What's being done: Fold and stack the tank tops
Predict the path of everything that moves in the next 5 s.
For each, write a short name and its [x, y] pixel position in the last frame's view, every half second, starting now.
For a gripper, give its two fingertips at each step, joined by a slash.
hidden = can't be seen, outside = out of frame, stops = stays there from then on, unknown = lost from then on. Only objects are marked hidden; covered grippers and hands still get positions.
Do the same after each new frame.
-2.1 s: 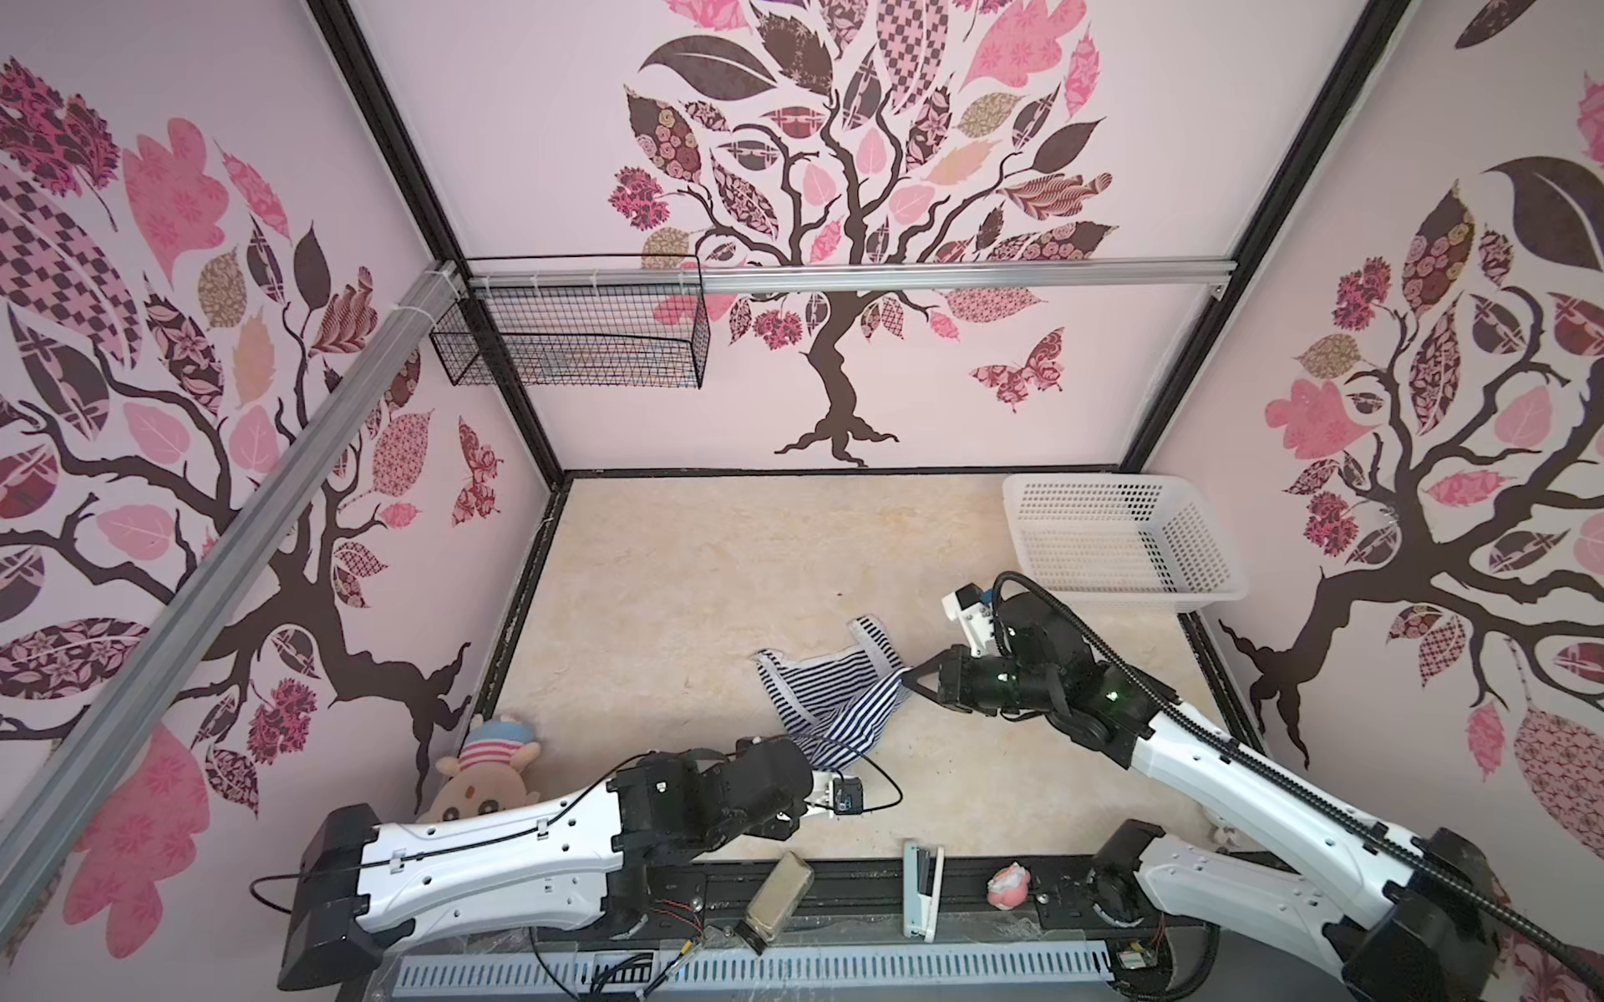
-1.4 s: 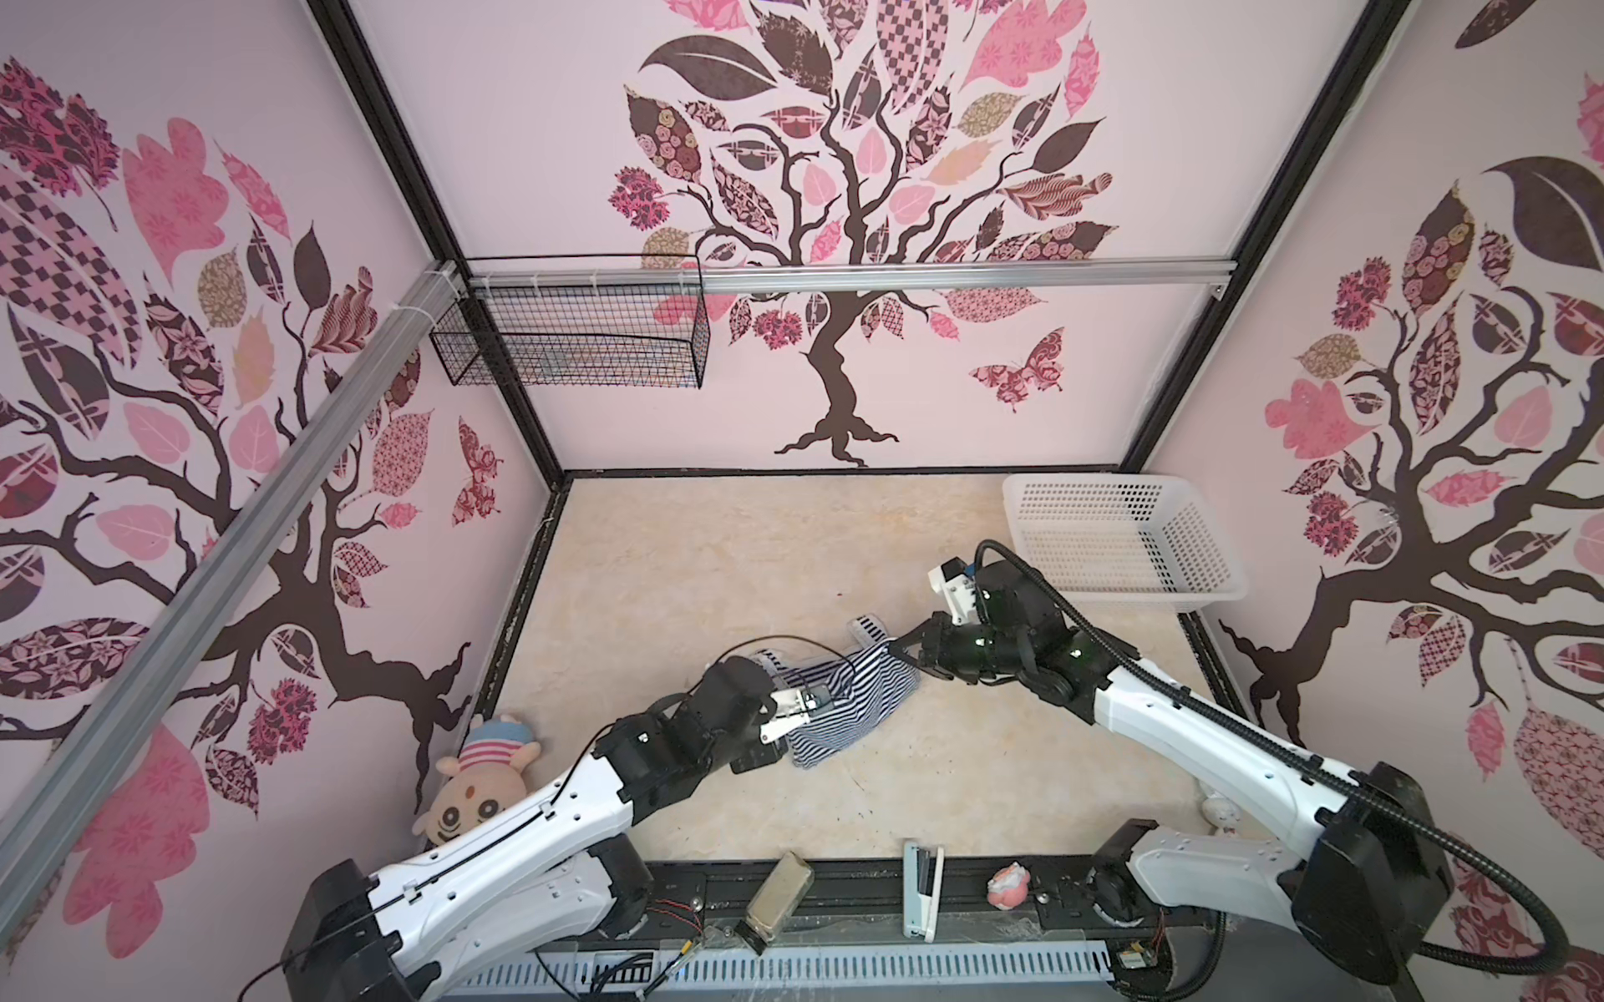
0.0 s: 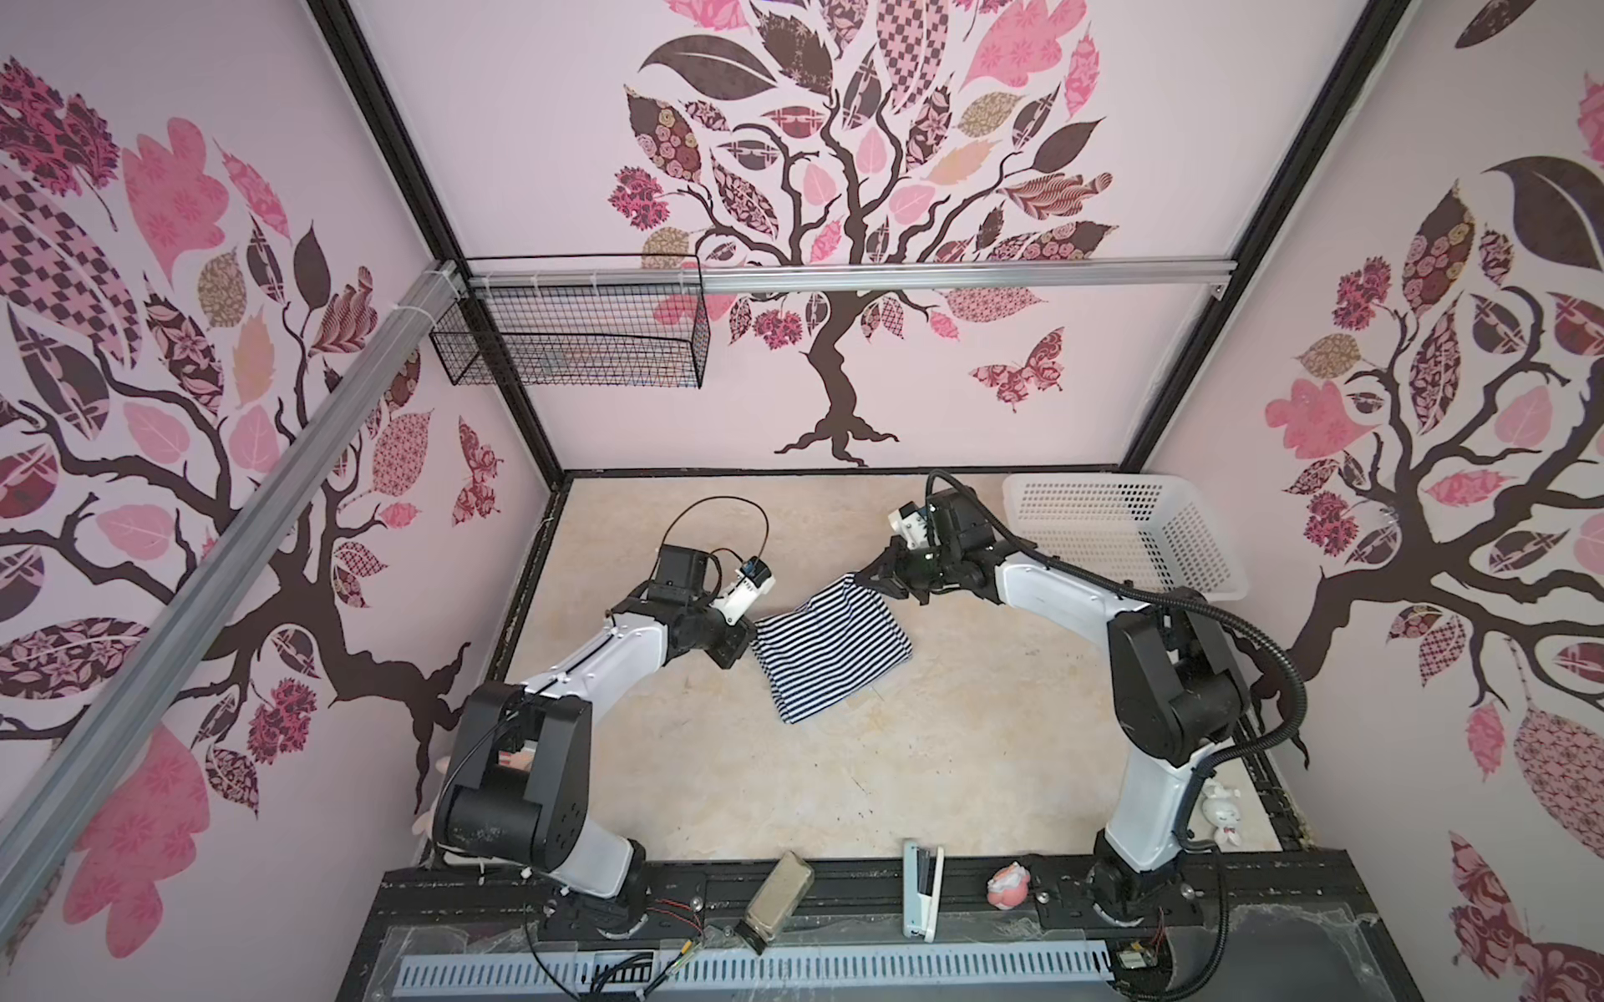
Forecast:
left gripper: [754, 634]/[752, 626] [750, 621]/[748, 614] [745, 615]/[743, 607] [750, 610]/[756, 598] [754, 615]/[765, 596] [751, 620]/[764, 600] [759, 664]/[774, 641] [769, 676]/[785, 654] [757, 631]/[772, 611] [778, 633]/[797, 609] [789, 641]/[807, 619]
right gripper: [855, 574]/[857, 581] [852, 569]/[855, 577] [850, 571]/[861, 582] [842, 589]/[856, 602] [860, 636]/[871, 648] [854, 639]/[866, 651] [825, 589]/[837, 601] [855, 579]/[867, 594] [877, 596]/[895, 614] [865, 628]/[882, 643] [857, 651]/[872, 664]

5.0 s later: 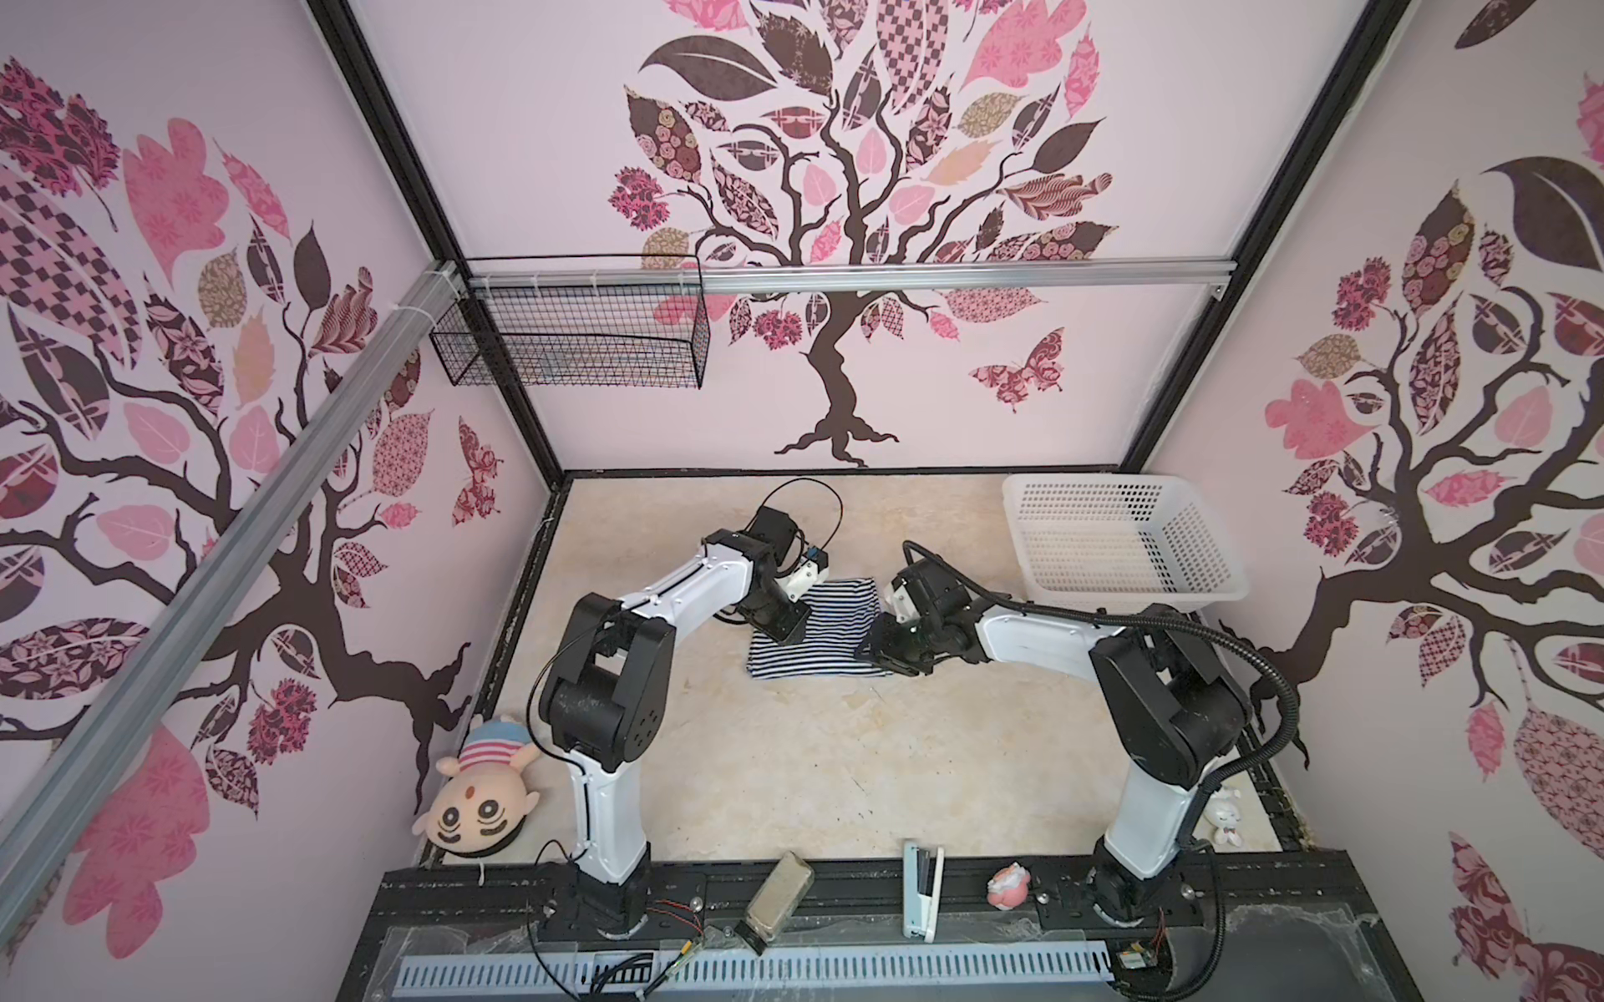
navy and white striped tank top: [819, 629] [822, 631] [825, 631] [816, 633] [774, 625] [749, 619] [746, 618] [734, 614] stops
left gripper: [789, 641]/[807, 619] [789, 649]/[805, 626] [805, 636]/[822, 614] [799, 647]/[817, 624] [743, 627]/[759, 603] [697, 610]/[710, 584] [675, 600]/[681, 574] [673, 583]/[681, 563] [695, 579]/[704, 559] [714, 579]/[725, 559] [727, 593]/[740, 572]
right gripper: [857, 651]/[872, 664] [860, 656]/[875, 671] [855, 631]/[872, 646] [860, 635]/[877, 650] [859, 638]/[877, 653] [840, 632]/[857, 647] [805, 602]/[821, 617] [784, 595]/[804, 610] [821, 603]/[839, 618] [851, 612]/[869, 627] [859, 626]/[877, 641]

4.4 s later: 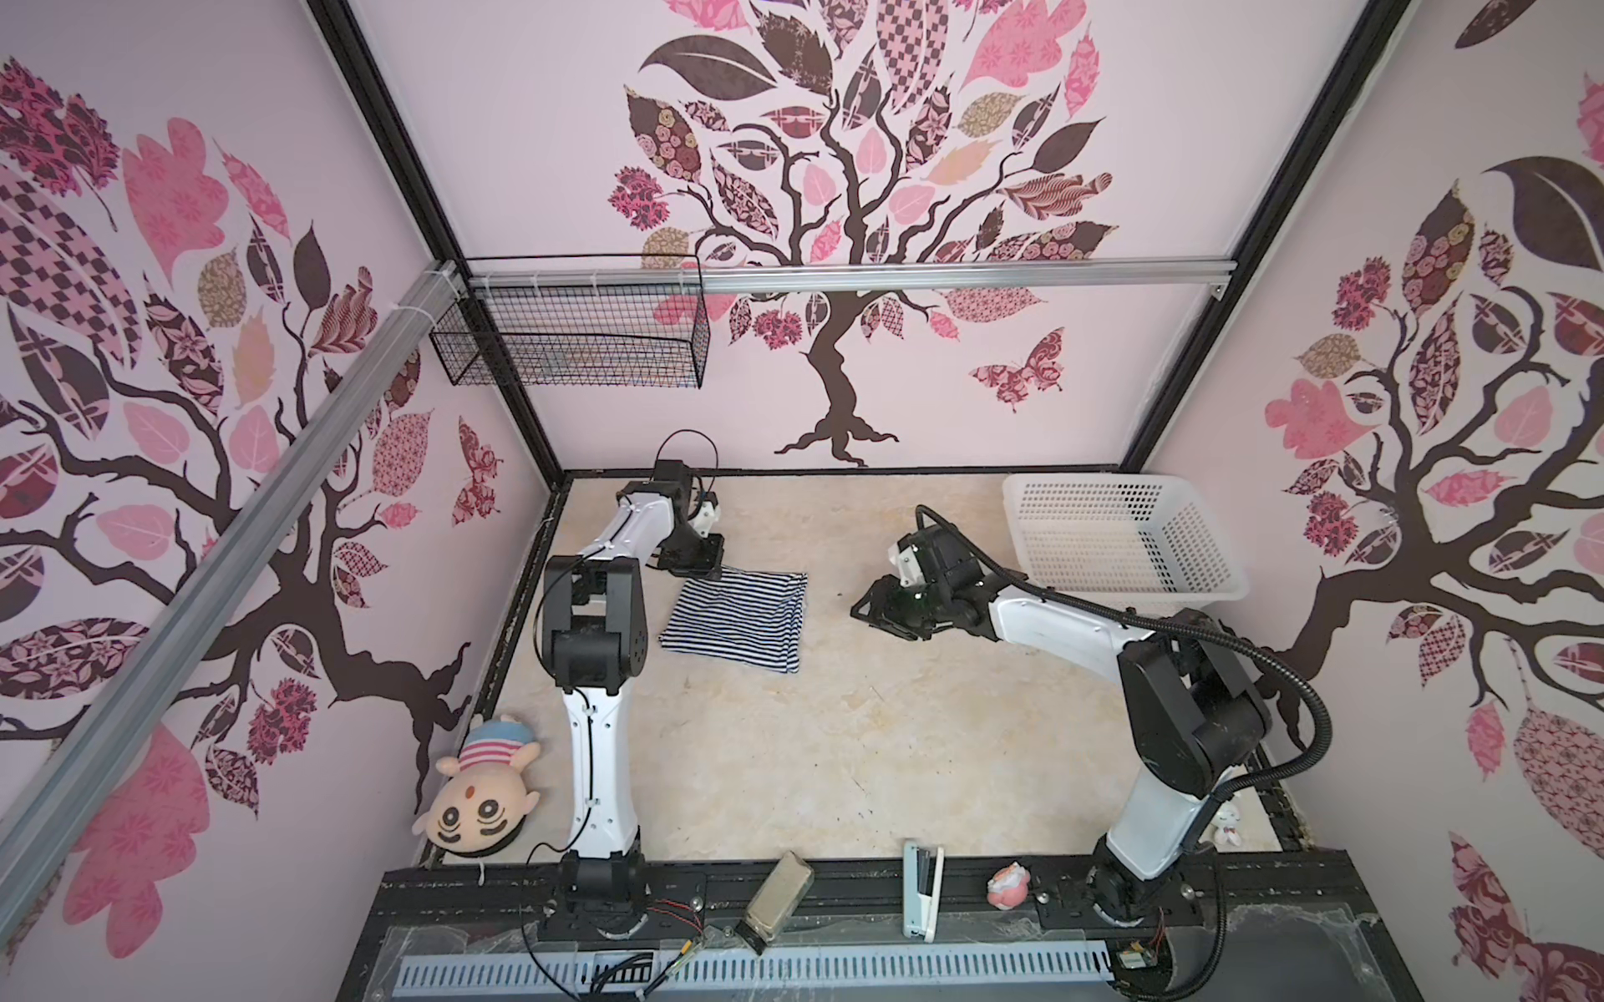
navy and white striped tank top: [734, 619] [732, 614] [729, 610] [724, 605] [711, 599] [699, 592] stops
left gripper: [712, 576]/[722, 556] [724, 590]/[737, 570] [737, 605]/[752, 583] [747, 616]/[764, 594] [746, 617]/[762, 594] [745, 618]/[760, 594] [742, 625]/[758, 600] [715, 619]/[725, 586] [693, 637]/[694, 597] [689, 656]/[687, 615] [685, 649]/[683, 609]
right gripper: [850, 609]/[867, 624] [858, 623]/[875, 638] [866, 637]/[883, 652] [872, 648]/[890, 663] [874, 645]/[892, 661] [876, 643]/[894, 658] [884, 645]/[902, 661] [934, 619]/[939, 646] [988, 607]/[983, 642] [1012, 612]/[1004, 650] [1026, 603]/[1015, 641]

